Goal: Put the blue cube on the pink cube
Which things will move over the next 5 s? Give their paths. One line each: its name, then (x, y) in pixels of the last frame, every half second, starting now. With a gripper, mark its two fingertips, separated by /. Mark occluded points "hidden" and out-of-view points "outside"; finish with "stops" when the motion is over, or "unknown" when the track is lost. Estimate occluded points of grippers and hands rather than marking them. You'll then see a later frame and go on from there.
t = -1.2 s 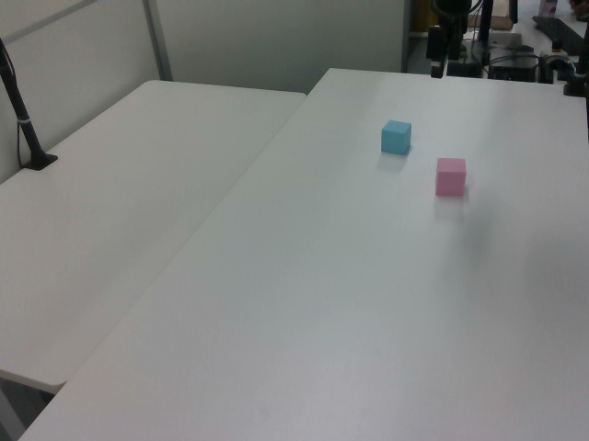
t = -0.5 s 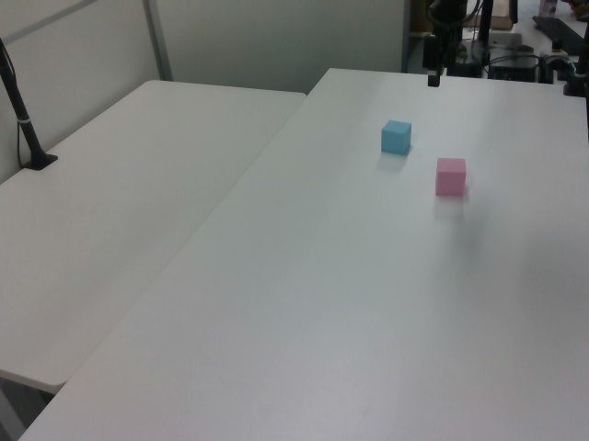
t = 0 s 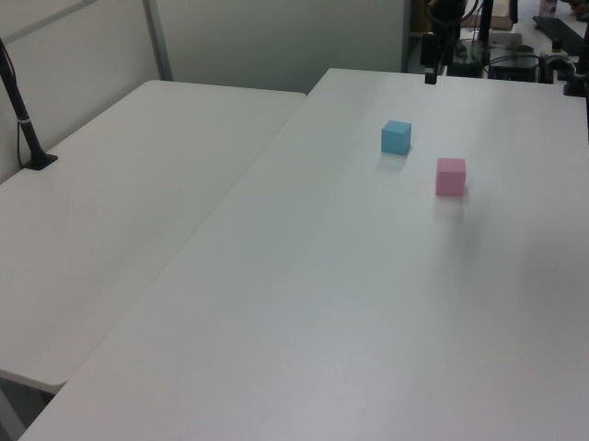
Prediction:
blue cube: (397, 138) (397, 138) (397, 138) (396, 138) (396, 137) (403, 123) (429, 101) (452, 121) (459, 143) (460, 150) (461, 152)
gripper: (446, 66)/(431, 83) (416, 79)/(401, 96) (414, 96)/(399, 114) (409, 118)/(396, 137) (404, 122)/(390, 140) (398, 118)/(389, 130) (435, 86)/(429, 96) (452, 121)/(450, 133) (459, 134)/(458, 147) (459, 137)/(456, 152) (459, 131)/(453, 155)

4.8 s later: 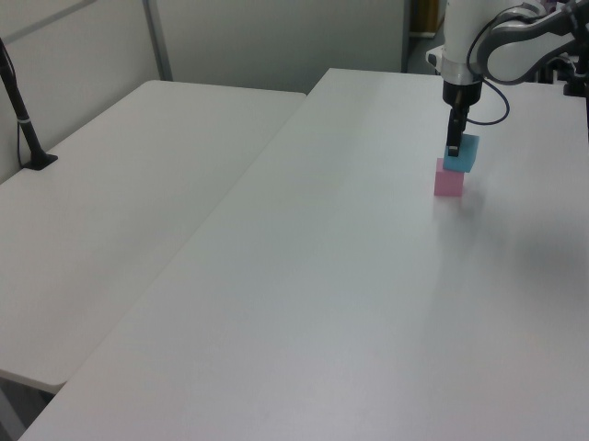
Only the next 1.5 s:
gripper: (459, 131)/(454, 154) (459, 132)/(453, 155) (462, 103)/(454, 127) (475, 57)/(463, 82)

